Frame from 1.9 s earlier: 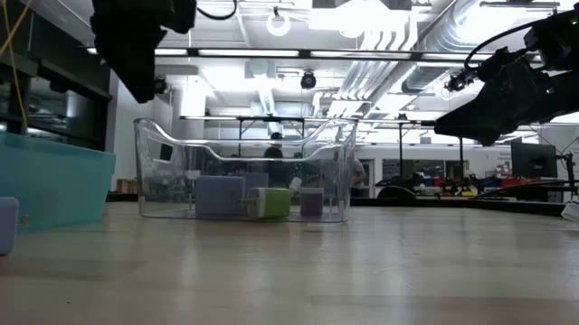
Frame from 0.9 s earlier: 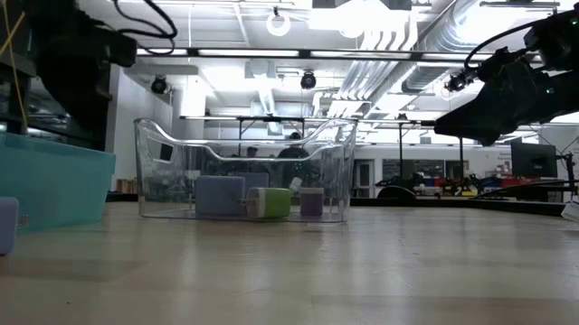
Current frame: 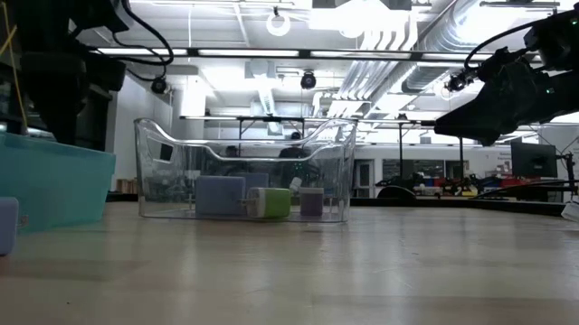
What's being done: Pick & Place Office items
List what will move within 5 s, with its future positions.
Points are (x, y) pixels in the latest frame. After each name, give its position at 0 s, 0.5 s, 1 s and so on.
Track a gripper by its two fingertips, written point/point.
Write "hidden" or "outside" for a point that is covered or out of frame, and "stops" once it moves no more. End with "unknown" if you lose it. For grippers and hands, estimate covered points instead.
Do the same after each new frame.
robot's left gripper: (73, 149)/(73, 147) (63, 151)/(70, 147) (63, 151)/(69, 146) (69, 159)/(68, 153) (74, 170)/(72, 169) (72, 174)/(65, 177) (85, 178)/(82, 179) (88, 179)/(85, 179) (88, 178)/(92, 180) stops

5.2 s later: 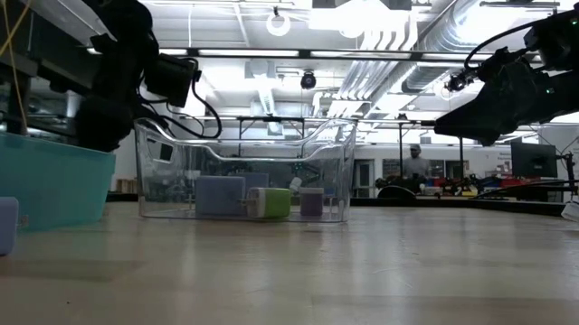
robot's left gripper: (88, 180)/(88, 179) (58, 173)/(55, 168) (69, 160)/(69, 147) (94, 149)/(82, 138) (78, 164)/(67, 156) (89, 168)/(80, 165) (93, 166)/(81, 164) (83, 179)/(69, 178) (82, 180)/(68, 179) (80, 181)/(66, 177) (87, 183)/(70, 179)

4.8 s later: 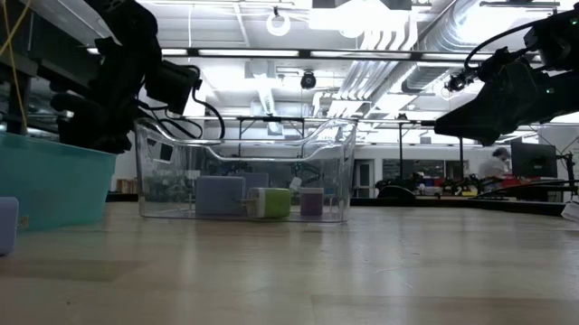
red charger: hidden hidden hidden hidden hidden hidden (116, 170) (174, 138) (221, 119) (231, 126) (195, 154)
robot's left gripper: (85, 182)/(72, 178) (87, 184)/(64, 182) (85, 189)/(62, 192) (78, 195)/(54, 199) (74, 195)/(62, 197) (77, 193)/(67, 195) (113, 165)/(109, 166) (181, 126)/(182, 128) (230, 109)/(231, 110) (233, 124)/(233, 124) (204, 145)/(199, 149)

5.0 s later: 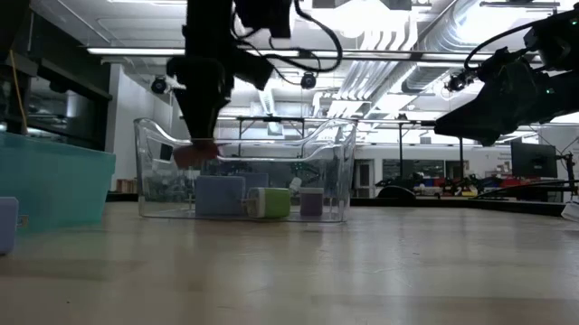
red charger: (195, 154) (193, 181) (191, 188) (186, 202) stops
robot's left gripper: (204, 145)/(199, 149) (201, 172)/(196, 178) (198, 172)/(192, 178) (208, 154)/(202, 161) (195, 106)/(194, 108) (186, 89)/(183, 86) (192, 78)/(195, 67) (180, 65)/(178, 46) (162, 59)/(145, 19) (95, 89)/(11, 41) (28, 148)/outside

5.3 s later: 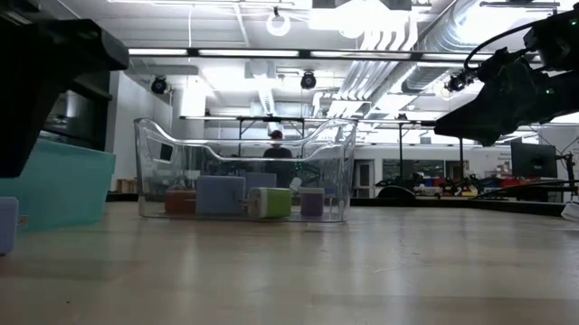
lavender multi-port charger: (3, 226) (3, 226) (3, 226) (3, 226) (3, 226) (5, 226) (4, 226) (27, 213) (139, 149) (234, 87) (275, 132)
robot's left gripper: (7, 180)/outside (8, 183)/outside (9, 183)/outside (16, 180)/outside (3, 199)/outside outside outside (2, 221)/outside (166, 171)/(110, 166) (248, 79)/(236, 59) (278, 132)/(268, 122)

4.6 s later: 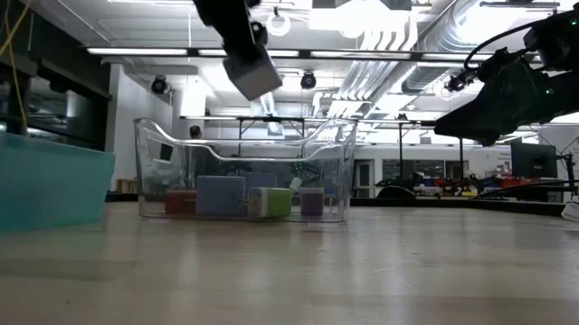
lavender multi-port charger: (252, 75) (278, 140) (290, 173) (293, 173) (308, 196) stops
small purple charger: (311, 202) (311, 202) (311, 202) (312, 202) (329, 202) stops
robot's left gripper: (256, 82)/(246, 64) (283, 144)/(272, 136) (294, 172)/(284, 170) (295, 172)/(291, 167) (295, 172)/(291, 169) (296, 172)/(291, 169) (302, 152)/(295, 154) (283, 114)/(281, 114) (262, 99)/(258, 86) (224, 85)/(218, 69) (195, 78)/(183, 60)

